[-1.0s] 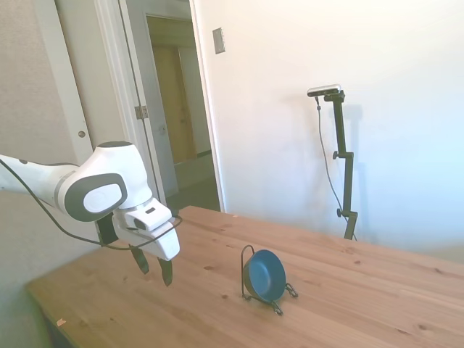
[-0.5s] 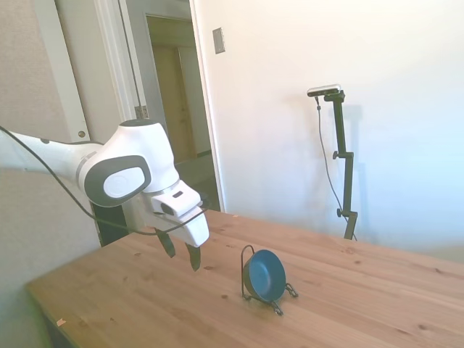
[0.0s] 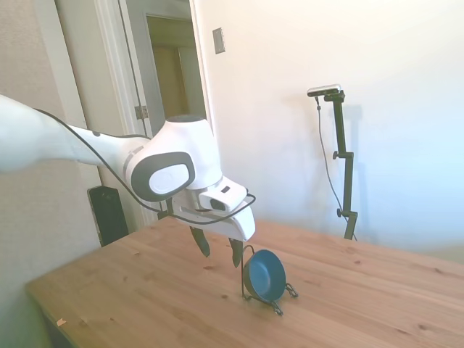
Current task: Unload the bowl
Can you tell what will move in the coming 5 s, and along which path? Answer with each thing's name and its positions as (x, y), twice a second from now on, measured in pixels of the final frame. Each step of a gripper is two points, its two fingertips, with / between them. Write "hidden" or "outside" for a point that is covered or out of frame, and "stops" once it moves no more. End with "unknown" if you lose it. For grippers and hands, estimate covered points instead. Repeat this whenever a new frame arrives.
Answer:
blue bowl: (265, 276) (265, 276) (265, 276) (265, 276) (265, 276) (265, 276) (265, 276) (267, 274) (277, 276) (271, 271) (233, 270)
gripper: (237, 264)/(210, 255) (254, 269)/(225, 260) (256, 268)/(225, 260) (257, 275)/(226, 268) (261, 277)/(230, 269) (256, 278)/(228, 270) (251, 277)/(237, 272) (244, 273)/(243, 273) (255, 272)/(255, 272) (249, 264)/(249, 264) (203, 265)/(203, 265)

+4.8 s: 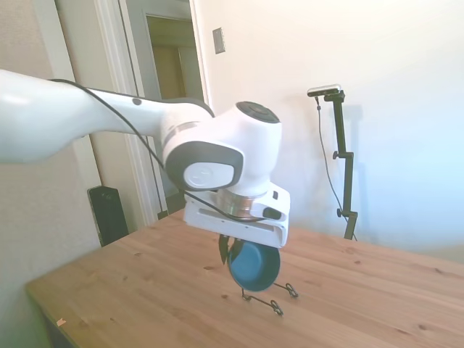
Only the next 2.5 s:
blue bowl: (254, 265) (201, 277) (204, 304) (211, 306) (217, 307) (223, 308)
gripper: (222, 261)/(222, 261) (177, 283)/(177, 283) (183, 314)/(183, 314) (186, 315)/(186, 315) (194, 308)/(189, 309) (228, 280)/(211, 279)

